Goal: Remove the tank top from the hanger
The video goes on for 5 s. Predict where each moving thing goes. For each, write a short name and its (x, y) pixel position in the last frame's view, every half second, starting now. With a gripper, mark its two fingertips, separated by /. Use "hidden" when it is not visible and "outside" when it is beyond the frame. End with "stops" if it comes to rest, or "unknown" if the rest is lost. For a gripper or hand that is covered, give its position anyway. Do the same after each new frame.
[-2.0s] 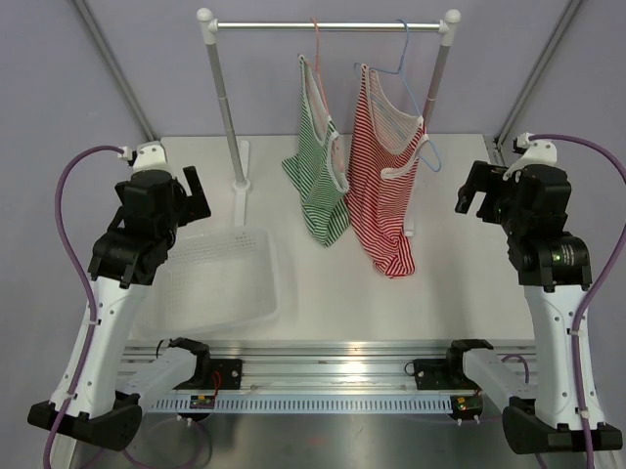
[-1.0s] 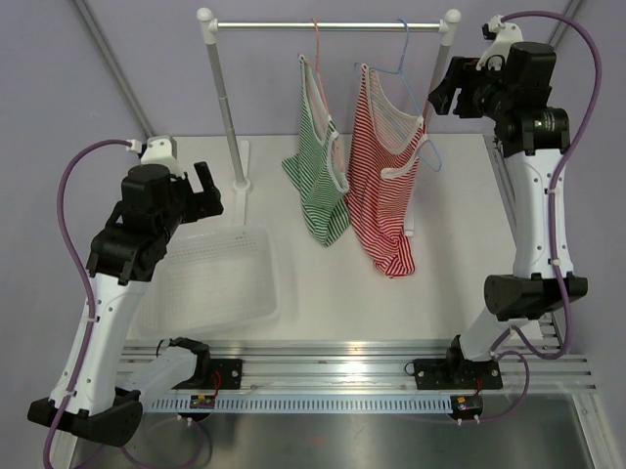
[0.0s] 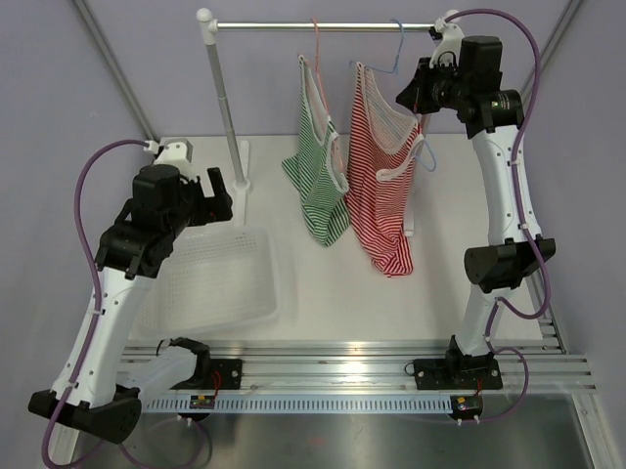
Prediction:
red and white striped tank top: (382, 174) (386, 145) (404, 194) (404, 243) (402, 240) (394, 241) (386, 245) (367, 277) (360, 283) (349, 285) (349, 285)
blue wire hanger: (394, 95) (409, 74) (426, 153) (433, 204) (428, 210) (421, 200) (418, 182) (440, 102) (428, 117) (410, 79) (413, 92)
robot's left gripper: (192, 203)/(231, 199) (221, 160)/(262, 163) (301, 118)/(341, 134) (348, 140)/(380, 158) (353, 155)/(353, 155) (317, 138)/(318, 139) (328, 188)/(328, 188) (328, 227)/(328, 228) (303, 225)/(330, 249) (290, 226)/(321, 249) (310, 234)/(339, 257)
robot's right gripper: (399, 99)/(399, 99) (414, 78)/(414, 78) (434, 155)/(434, 155) (434, 205)/(434, 205) (434, 210)/(434, 210) (437, 242)/(437, 242) (433, 186)/(433, 186) (450, 123)/(450, 123) (434, 122)/(434, 122) (414, 82)/(414, 82) (405, 94)/(422, 95)

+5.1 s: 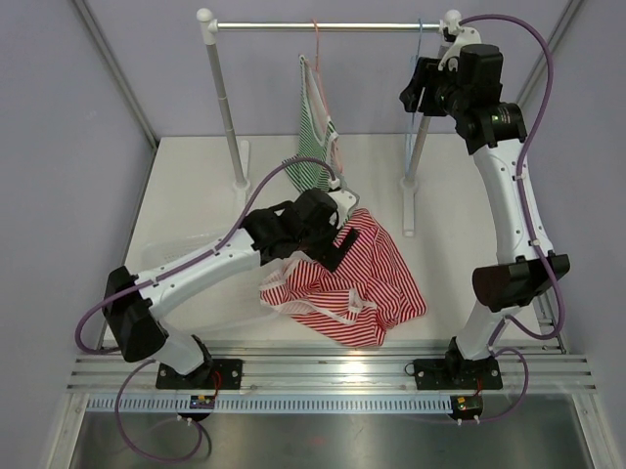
red and white striped tank top: (349, 285) (349, 285) (349, 285) (339, 284) (291, 281) (244, 279) (216, 280) stops
green and white striped tank top: (318, 164) (318, 164) (318, 164) (318, 164) (318, 164) (318, 164) (318, 164) (318, 164) (319, 163) (321, 155) (331, 159)
pink wire hanger: (322, 96) (322, 96) (322, 96) (322, 96) (322, 96) (322, 96) (322, 96) (322, 96) (324, 95) (327, 86) (337, 92)
robot's left gripper: (313, 236)/(341, 258) (334, 260)/(358, 284) (352, 292)/(363, 303) (352, 278)/(353, 278) (274, 218)/(275, 218) (206, 236)/(207, 236) (229, 268)/(230, 268) (237, 276)/(246, 270) (193, 235)/(227, 216) (175, 224)/(214, 211) (193, 170)/(234, 166)
robot's right gripper: (403, 96)/(426, 97) (437, 112)/(479, 114) (443, 135)/(486, 136) (443, 139)/(485, 138) (444, 131)/(486, 131) (423, 111)/(463, 107) (354, 100)/(386, 87) (325, 117)/(359, 106) (317, 102)/(339, 96) (324, 103)/(324, 103) (332, 86)/(332, 86)

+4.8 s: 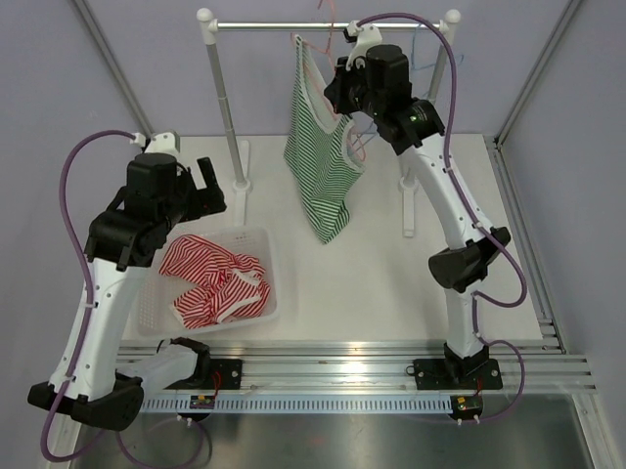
green and white striped tank top: (322, 149) (347, 176) (354, 199) (344, 206) (353, 227) (362, 240) (387, 240) (386, 284) stops
pink wire hanger: (329, 78) (351, 113) (367, 141) (372, 175) (383, 188) (393, 125) (430, 98) (444, 86) (433, 105) (396, 103) (392, 93)
robot's left gripper: (182, 202)/(222, 193) (226, 124)/(265, 125) (308, 132)/(326, 137) (301, 128)/(302, 128) (304, 141)/(304, 141) (362, 198)/(362, 198) (361, 284)/(361, 284) (333, 316)/(333, 316) (333, 239)/(355, 266) (296, 206)/(328, 233) (291, 206)/(325, 230)
robot's right gripper: (327, 91)/(327, 91) (347, 120)/(347, 120) (365, 160)/(365, 160) (372, 183)/(372, 183) (391, 204)/(391, 204) (385, 145)/(385, 145) (407, 114)/(407, 114) (422, 99)/(422, 99) (425, 120)/(425, 120) (390, 116)/(390, 116) (395, 101)/(395, 101)

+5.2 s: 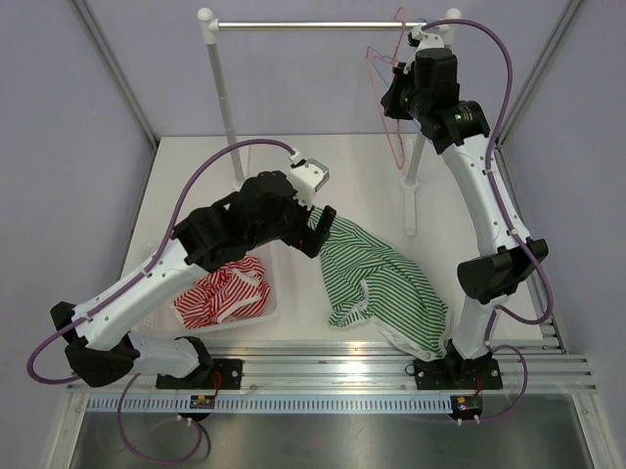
green and white striped tank top: (383, 284) (383, 284) (383, 285) (382, 286) (337, 234) (277, 234) (230, 259) (224, 273) stops
robot's left gripper: (296, 211)/(329, 235) (317, 226)/(347, 248) (359, 261)/(381, 285) (373, 294)/(373, 295) (332, 219)/(332, 219) (252, 208)/(253, 208) (192, 246)/(192, 246) (222, 267)/(222, 267) (205, 258)/(238, 245) (165, 216)/(204, 205) (138, 219)/(182, 210)
robot's right gripper: (385, 101)/(385, 101) (374, 110)/(406, 112) (432, 113)/(476, 113) (416, 130)/(459, 126) (405, 129)/(446, 124) (389, 114)/(428, 109) (377, 102)/(414, 96) (380, 106)/(417, 100) (385, 122)/(422, 116) (407, 146)/(447, 149) (429, 196)/(470, 198)

